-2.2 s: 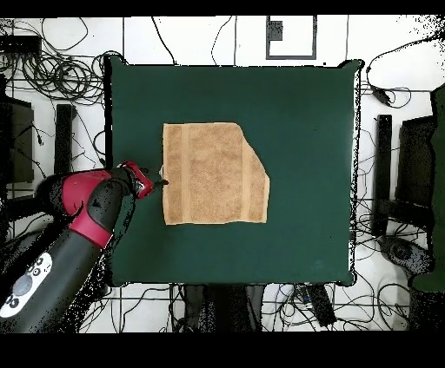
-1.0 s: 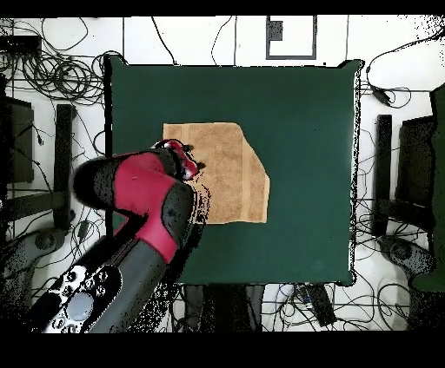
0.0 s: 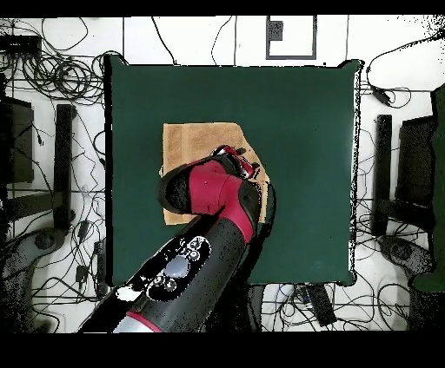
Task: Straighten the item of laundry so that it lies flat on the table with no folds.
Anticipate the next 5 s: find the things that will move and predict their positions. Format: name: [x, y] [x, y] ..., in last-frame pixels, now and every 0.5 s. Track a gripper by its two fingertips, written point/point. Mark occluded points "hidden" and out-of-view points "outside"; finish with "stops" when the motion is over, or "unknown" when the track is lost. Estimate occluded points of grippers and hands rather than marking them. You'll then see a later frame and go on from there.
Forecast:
robot gripper: [245, 149]/[259, 165] [252, 152]/[266, 167] [273, 154]/[287, 169] [264, 142]/[281, 154] [259, 130]/[278, 140] [279, 134]/[297, 145] [274, 137]/[291, 146] [258, 134]/[276, 142] [248, 129]/[266, 137] [240, 124]/[257, 132] [241, 130]/[256, 141]

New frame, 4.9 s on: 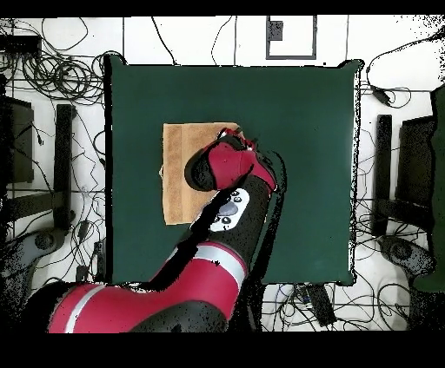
robot gripper: [240, 128]/[255, 140] [243, 134]/[258, 145] [239, 135]/[253, 147] [237, 135]/[250, 147] [237, 135]/[250, 147] [235, 136]/[248, 149] [229, 139]/[240, 151] [222, 145]/[228, 152] [220, 152]/[224, 157] [239, 158]/[242, 163] [257, 165]/[260, 169]

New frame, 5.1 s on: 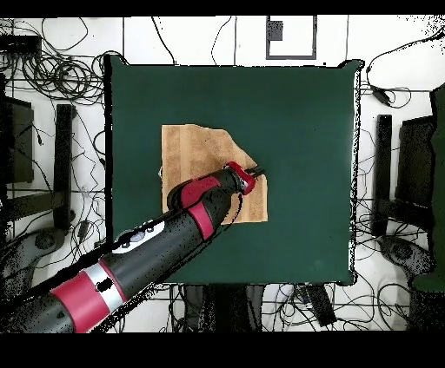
robot gripper: [261, 167]/[264, 171] [269, 163]/[272, 168] [279, 157]/[283, 161] [278, 153]/[282, 157] [280, 149]/[284, 153] [278, 148]/[283, 152] [272, 147]/[276, 151] [249, 145]/[253, 149] [232, 143]/[236, 147] [229, 144]/[234, 148] [222, 147]/[226, 151]

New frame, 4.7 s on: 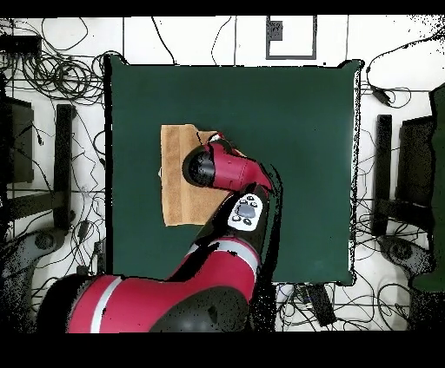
tan towel: [209, 179] [208, 181] [205, 184] [195, 197] [184, 212] stops
robot gripper: [229, 144]/[233, 148] [219, 148]/[223, 152] [209, 157]/[214, 161] [192, 177]/[197, 181] [184, 194]/[188, 198] [223, 176]/[227, 180] [261, 162]/[265, 166] [277, 158]/[282, 162] [284, 150]/[290, 157] [277, 141]/[287, 154] [261, 138]/[272, 153]

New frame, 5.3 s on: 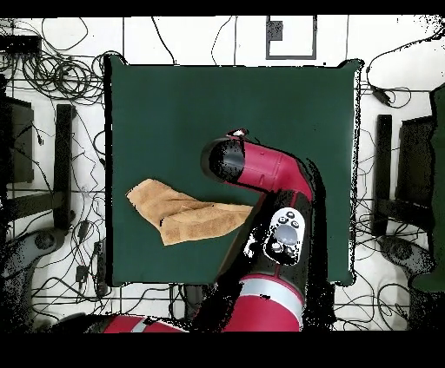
robot gripper: [245, 138]/[257, 153] [225, 140]/[236, 156] [207, 159]/[215, 176] [197, 178]/[202, 195] [203, 184]/[205, 201] [205, 187]/[206, 204] [209, 190]/[208, 207] [214, 193]/[213, 210] [211, 194]/[210, 210] [203, 193]/[202, 210] [203, 193]/[202, 210]

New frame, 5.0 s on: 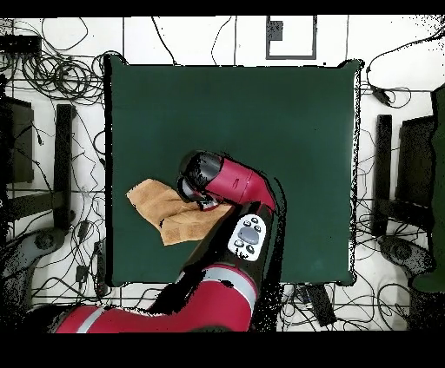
robot gripper: [203, 193]/[202, 210] [207, 192]/[205, 208] [206, 190]/[204, 207] [204, 190]/[202, 207] [203, 194]/[202, 210] [199, 195]/[201, 212] [199, 199]/[203, 215] [197, 199]/[202, 215] [195, 202]/[200, 218] [194, 209]/[197, 219] [193, 213]/[195, 220]

